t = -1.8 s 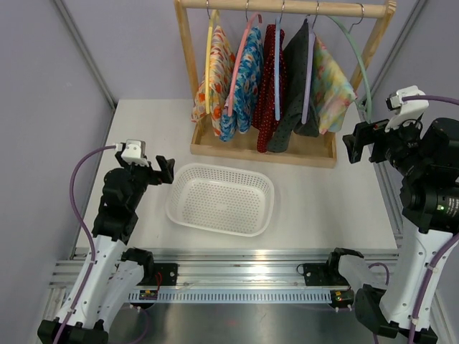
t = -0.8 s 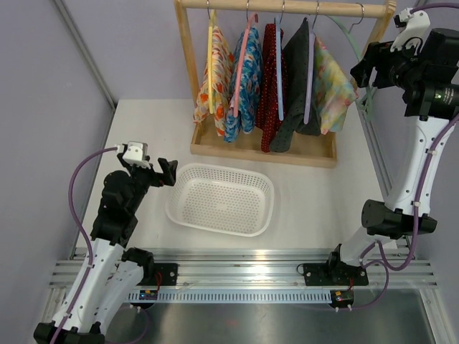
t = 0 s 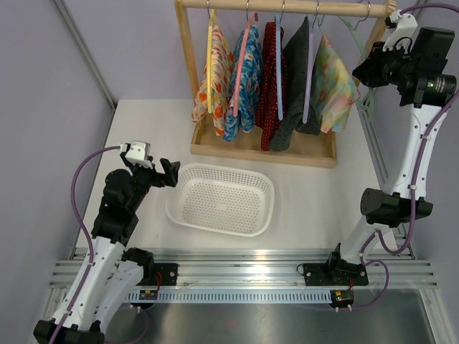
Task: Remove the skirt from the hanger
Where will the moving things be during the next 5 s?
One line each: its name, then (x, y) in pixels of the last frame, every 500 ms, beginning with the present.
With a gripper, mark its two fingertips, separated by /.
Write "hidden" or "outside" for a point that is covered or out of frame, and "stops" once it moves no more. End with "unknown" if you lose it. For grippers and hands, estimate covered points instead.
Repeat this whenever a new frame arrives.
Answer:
pastel floral skirt: (333, 87) (343, 108) (341, 149) (332, 182) (324, 188) (320, 193) (303, 196) (321, 200) (327, 208) (308, 223) (304, 222)
green hanger: (355, 59) (368, 76) (362, 120) (349, 156) (343, 162) (346, 160) (352, 156) (351, 150) (353, 128) (359, 85) (360, 55)
robot's left gripper: (153, 157)/(179, 162) (165, 156)/(188, 164) (218, 172)/(233, 193) (300, 188)/(314, 213) (327, 203)/(328, 204) (304, 197)/(304, 197) (292, 191)/(292, 191) (311, 173)/(311, 173) (331, 192)/(331, 192) (306, 189)/(316, 214) (264, 187)/(276, 214)
robot's right gripper: (355, 72)/(358, 71) (369, 82)/(373, 82) (362, 139)/(366, 139) (345, 172)/(348, 172) (341, 174)/(344, 174) (350, 172)/(353, 172) (355, 165)/(358, 165) (352, 164)/(355, 163) (357, 142)/(360, 141) (365, 94)/(368, 94) (361, 62)/(365, 61)

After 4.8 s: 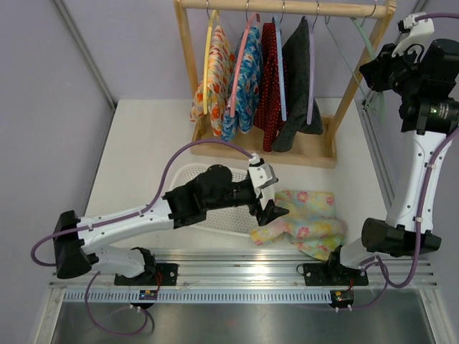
pastel floral skirt: (304, 222) (304, 222) (304, 222) (304, 222) (305, 223) (297, 218) (232, 184) (228, 201) (224, 201) stops
green hanger: (361, 57) (359, 52) (356, 57) (355, 60) (352, 62) (348, 63) (346, 63) (348, 62) (347, 62) (352, 62) (351, 62)
robot's left gripper: (278, 181)/(289, 210) (250, 192)/(263, 218) (265, 194)/(272, 224) (306, 208)/(297, 236) (291, 221)/(291, 222) (287, 189)/(287, 189) (221, 152)/(222, 152) (224, 179)/(229, 183) (209, 158)/(228, 182) (183, 172)/(204, 192) (176, 170)/(199, 188)
robot's right gripper: (362, 68)/(365, 67) (359, 65)/(362, 65) (345, 86)/(375, 82) (335, 161)/(365, 151) (321, 179)/(345, 171) (332, 171)/(360, 168) (336, 169)/(365, 167) (336, 170)/(364, 168) (331, 167)/(359, 155) (319, 116)/(339, 103) (295, 71)/(319, 66)

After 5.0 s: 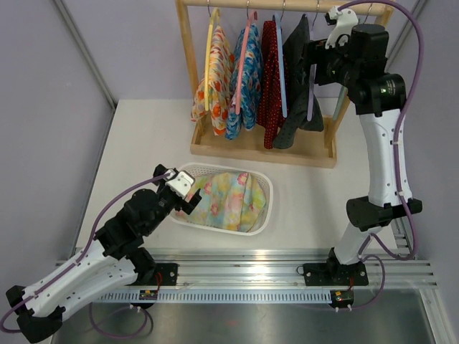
dark grey dotted skirt: (298, 90) (308, 87) (311, 90) (317, 110) (317, 145) (311, 179) (312, 179) (313, 181) (306, 184) (298, 188) (316, 190)
lavender hanger: (311, 62) (316, 61) (323, 61) (329, 80) (330, 116) (325, 151) (326, 152) (332, 157) (332, 156) stops
light blue hanger: (281, 60) (282, 60) (286, 61) (284, 63) (278, 63) (271, 61) (269, 60) (270, 61) (273, 61) stops
robot's left gripper: (176, 170)/(199, 188) (177, 170)/(200, 189) (178, 171)/(201, 190) (185, 173)/(206, 194) (219, 176)/(234, 202) (308, 192)/(321, 221) (333, 196)/(335, 200) (314, 187)/(314, 187) (279, 140)/(279, 140) (308, 135)/(308, 135) (321, 158)/(321, 158)
robot's right gripper: (294, 70)/(318, 65) (314, 64)/(316, 63) (317, 59)/(320, 58) (327, 68)/(330, 67) (332, 122)/(335, 121) (324, 150)/(327, 149) (324, 151)/(327, 150) (331, 157)/(334, 156) (339, 154)/(341, 154) (334, 155)/(337, 154) (333, 156)/(336, 155)

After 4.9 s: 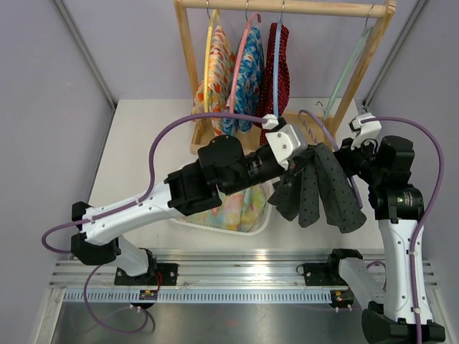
green hanger: (349, 64) (349, 64) (358, 63) (357, 62) (357, 60) (359, 59) (360, 59) (359, 59) stops
dark grey dotted skirt: (318, 186) (306, 218) (300, 221) (293, 224) (293, 224) (293, 224) (293, 224) (293, 225) (292, 228) (294, 226) (287, 210)
lavender hanger: (334, 152) (341, 168) (339, 174) (340, 131) (343, 72) (340, 61) stops
robot's left gripper: (323, 150)/(323, 150) (304, 185)/(316, 210) (290, 169)/(302, 201) (277, 173)/(288, 206) (213, 189)/(230, 215) (202, 200)/(221, 220) (218, 200)/(235, 223) (281, 199)/(282, 231) (302, 223)/(299, 252) (293, 213)/(301, 237) (295, 220)/(295, 220)
robot's right gripper: (332, 154)/(335, 153) (340, 169)/(343, 168) (339, 178)/(342, 176) (342, 136)/(345, 135) (347, 75)/(350, 75) (346, 54)/(349, 54) (334, 67)/(352, 67) (323, 148)/(350, 125) (326, 173)/(353, 165) (330, 172)/(358, 169) (334, 170)/(362, 169)

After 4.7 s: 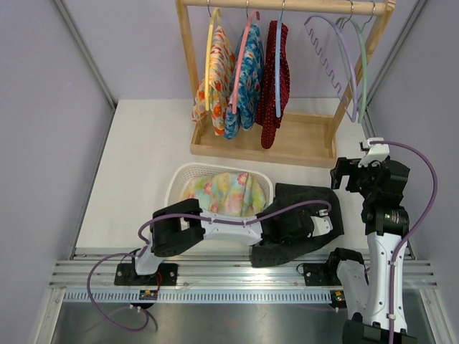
dark grey dotted skirt: (296, 224) (279, 196) (252, 175) (208, 175) (187, 189) (202, 192) (209, 193) stops
robot's left gripper: (295, 224)/(296, 226) (292, 191)/(292, 191) (238, 143)/(238, 143) (188, 151)/(188, 151) (171, 159)/(171, 159) (202, 163)/(202, 163) (210, 189)/(222, 187) (200, 167)/(222, 176) (184, 181)/(205, 195) (177, 187)/(198, 197) (177, 188)/(199, 197)
robot's right gripper: (332, 171)/(360, 169) (335, 170)/(364, 169) (337, 170)/(366, 169) (338, 170)/(367, 170) (338, 170)/(367, 170) (339, 170)/(368, 170) (333, 174)/(361, 171) (319, 177)/(342, 160) (287, 117)/(307, 101) (266, 69)/(293, 63) (272, 65)/(285, 63)

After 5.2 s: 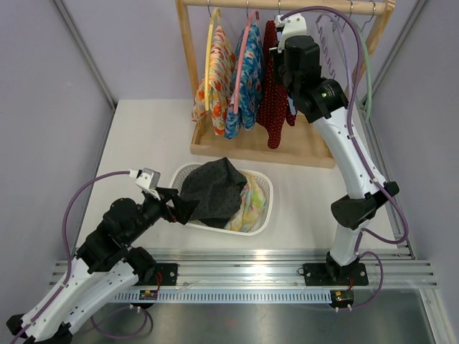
red polka-dot skirt: (275, 87) (286, 86) (303, 124) (303, 190) (305, 189) (289, 177) (257, 182) (306, 185) (310, 221) stops
light blue hanger: (285, 58) (303, 62) (314, 98) (313, 160) (317, 163) (329, 159) (330, 163) (328, 162) (320, 149) (326, 103) (330, 61)
robot's left gripper: (178, 190)/(199, 199) (192, 186)/(209, 198) (229, 172)/(246, 194) (278, 162)/(298, 179) (291, 172)/(291, 172) (278, 148)/(278, 148) (276, 134)/(276, 134) (300, 166)/(300, 166) (294, 177)/(309, 198) (248, 180)/(265, 205) (220, 194)/(239, 215)
robot's right gripper: (279, 64)/(282, 63) (297, 61)/(300, 60) (312, 107)/(315, 106) (314, 169)/(317, 167) (320, 170)/(323, 168) (327, 166)/(330, 165) (328, 169)/(331, 168) (327, 169)/(330, 168) (320, 162)/(323, 160) (328, 106)/(331, 106) (330, 61)/(333, 61)

